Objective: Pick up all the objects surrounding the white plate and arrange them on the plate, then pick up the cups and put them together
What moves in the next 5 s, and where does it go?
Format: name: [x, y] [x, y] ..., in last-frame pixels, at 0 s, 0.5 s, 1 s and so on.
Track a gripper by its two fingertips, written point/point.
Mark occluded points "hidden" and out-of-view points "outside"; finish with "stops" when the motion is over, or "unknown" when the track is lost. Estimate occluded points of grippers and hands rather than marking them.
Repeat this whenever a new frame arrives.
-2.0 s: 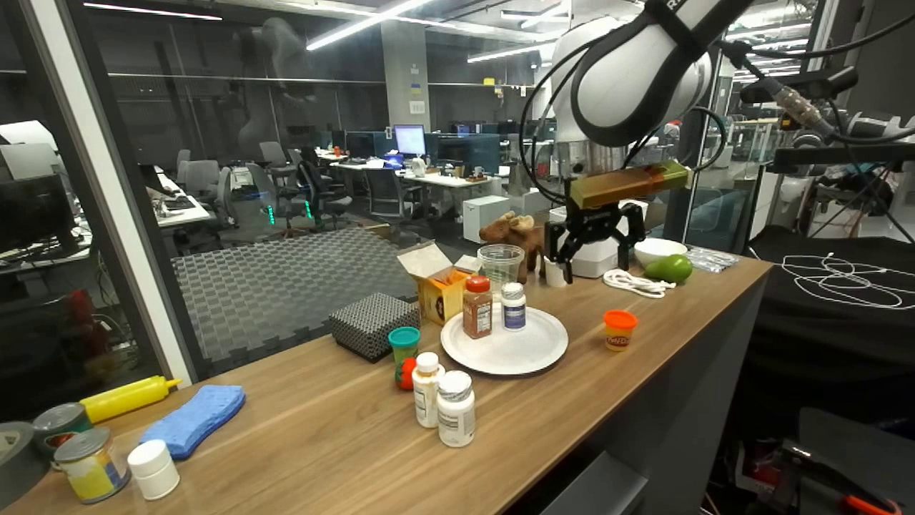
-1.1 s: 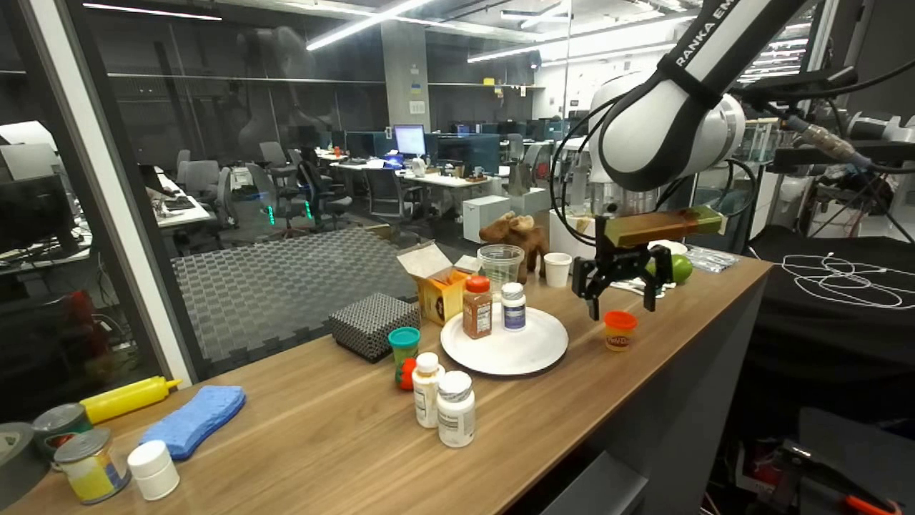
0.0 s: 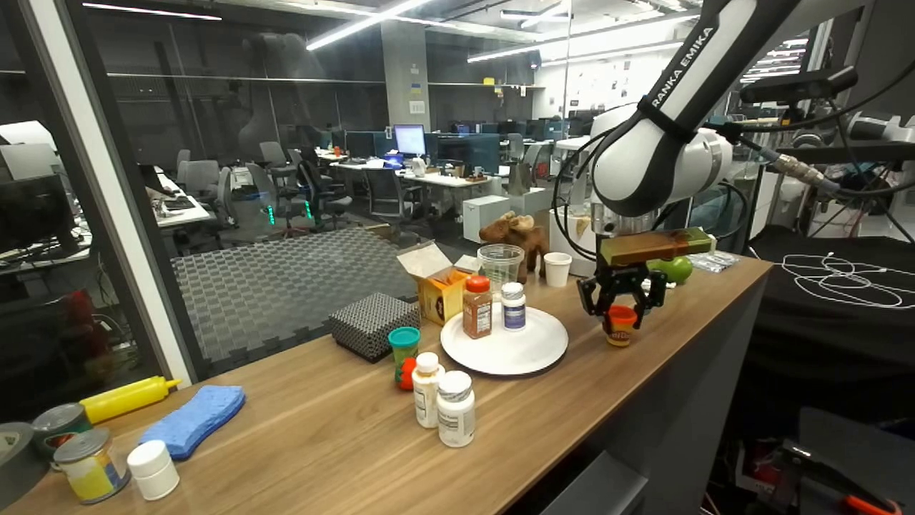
orange-lidded Play-Doh tub: [619, 326] [608, 309] [574, 304] [548, 307] [543, 315] [537, 324] stops
gripper: [635, 330]/[610, 334] [623, 316]/[597, 318] [585, 311]/[559, 313] [562, 315]/[537, 318] [558, 327]/[533, 331] [555, 328]/[529, 332] [561, 315]/[513, 321] [568, 287]/[520, 293] [560, 246]/[509, 257] [525, 264]/[472, 283] [499, 292]/[446, 316]

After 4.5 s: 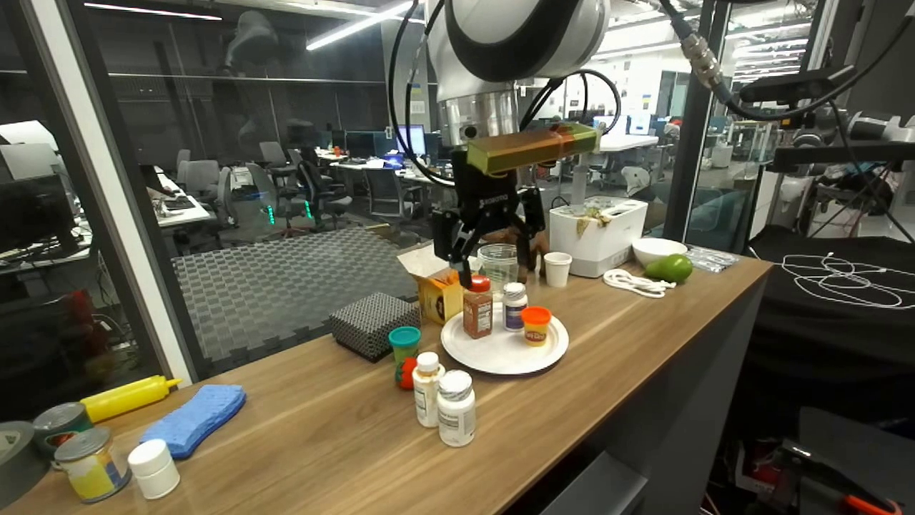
slim white pill bottle: [429, 391] [429, 391] [429, 391] [429, 391] [429, 391] [429, 391] [430, 390] [426, 371] [442, 337] [470, 323] [488, 327]
gripper: [523, 265]/[471, 285] [498, 294]/[445, 318] [483, 317]/[430, 343] [481, 324]/[430, 352] [476, 327]/[425, 354] [455, 338]/[407, 364] [439, 359]/[420, 370] [432, 352]/[416, 361] [448, 297]/[430, 301] [488, 311]/[470, 315] [499, 313]/[481, 315]

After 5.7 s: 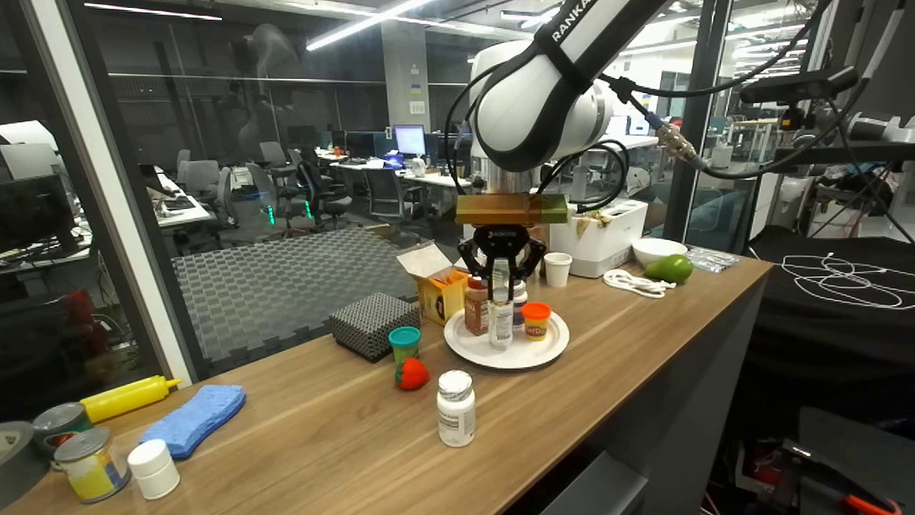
wide white pill bottle: [456, 409] [456, 409] [456, 409] [456, 409] [456, 409] [456, 409] [456, 409] [456, 406] [463, 364] [472, 324] [470, 319]
gripper: [510, 298]/[493, 298] [513, 301]/[497, 300] [519, 300]/[491, 299] [514, 294]/[459, 293] [470, 325]/[403, 332] [484, 370]/[419, 390] [482, 385]/[432, 404] [474, 386]/[441, 398] [480, 352]/[448, 360] [490, 310]/[460, 311] [484, 309]/[457, 310]

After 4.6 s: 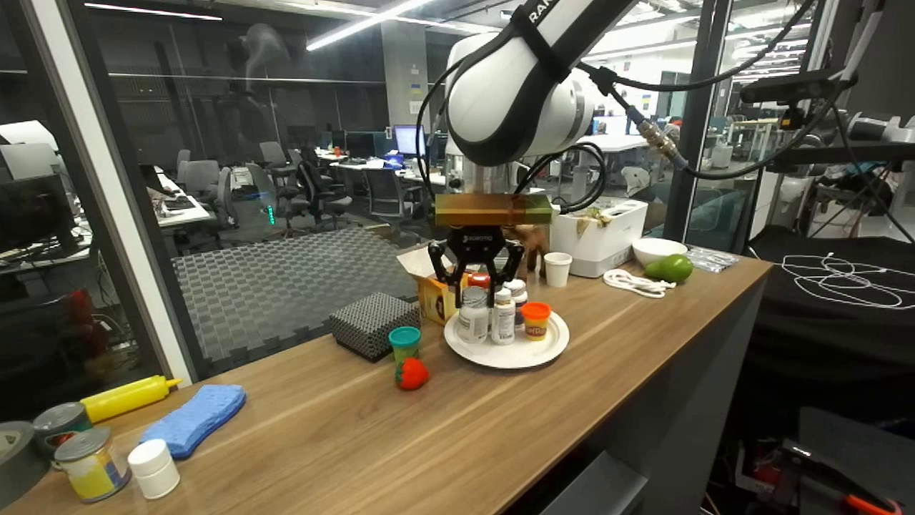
green Play-Doh tub with teal lid: [405, 348] [405, 348] [405, 348] [405, 348] [405, 348] [405, 348] [405, 348] [405, 347] [407, 346] [409, 340] [425, 321]
gripper: [490, 306]/[461, 307] [483, 311]/[456, 312] [482, 310]/[455, 312] [489, 317]/[462, 319] [493, 316]/[459, 319] [479, 292]/[425, 296] [443, 300]/[391, 315] [428, 319]/[387, 343] [422, 326]/[391, 349] [415, 338]/[397, 353] [429, 313]/[408, 327]

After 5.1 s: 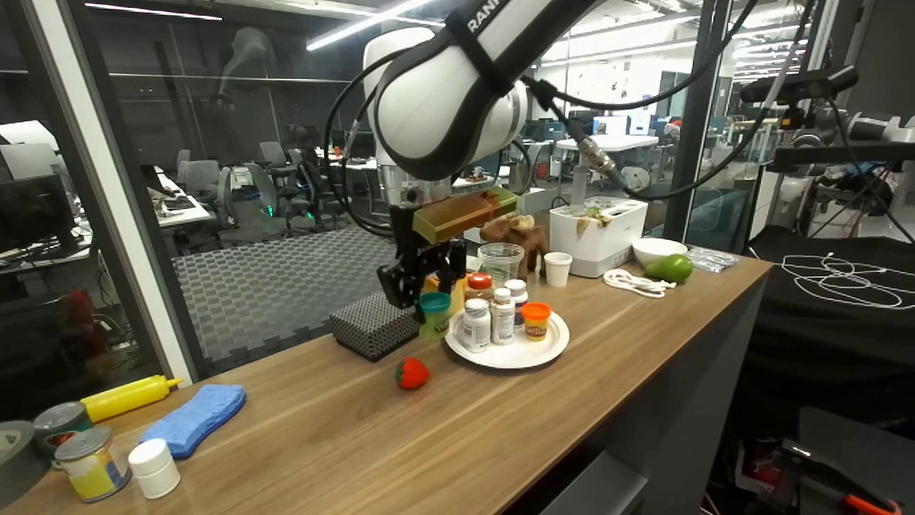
green Play-Doh tub with teal lid: [435, 315] [497, 338] [528, 339] stops
gripper: [444, 310]/[421, 323] [506, 334]/[480, 345] [539, 339]/[512, 341] [547, 330]/[520, 329] [542, 334]/[515, 332] [544, 339]/[516, 338] [551, 333]/[500, 333] [552, 314]/[500, 315] [530, 283]/[475, 292] [473, 288]/[421, 314] [439, 329]/[407, 364]

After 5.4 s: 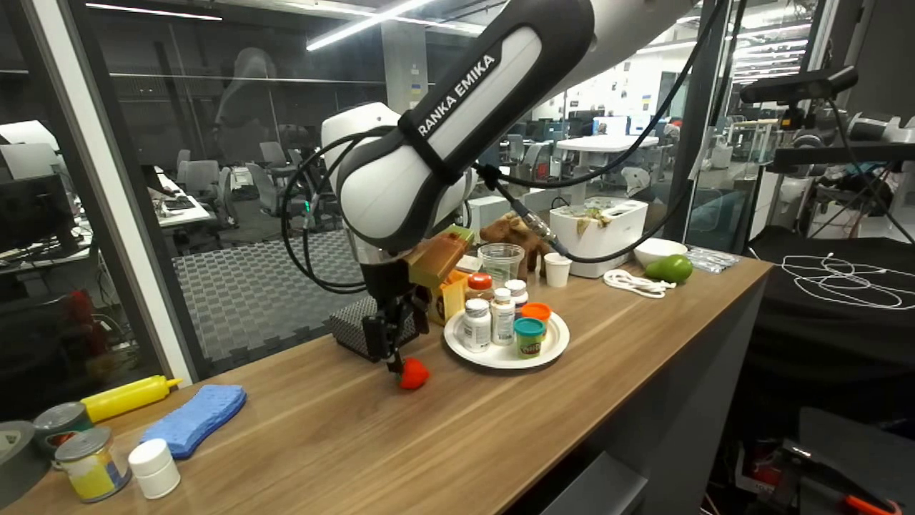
red toy strawberry: [412, 373] [412, 375] [412, 377] [411, 374] [411, 365] [448, 363] [494, 361] [502, 343] stops
gripper: [423, 334]/[398, 369] [418, 345]/[397, 382] [420, 359]/[401, 395] [421, 377]/[411, 397] [415, 364]/[398, 385] [475, 373]/[451, 390] [514, 361]/[487, 371] [523, 343]/[495, 349] [530, 328]/[476, 337] [524, 311]/[467, 326] [593, 255]/[546, 282]

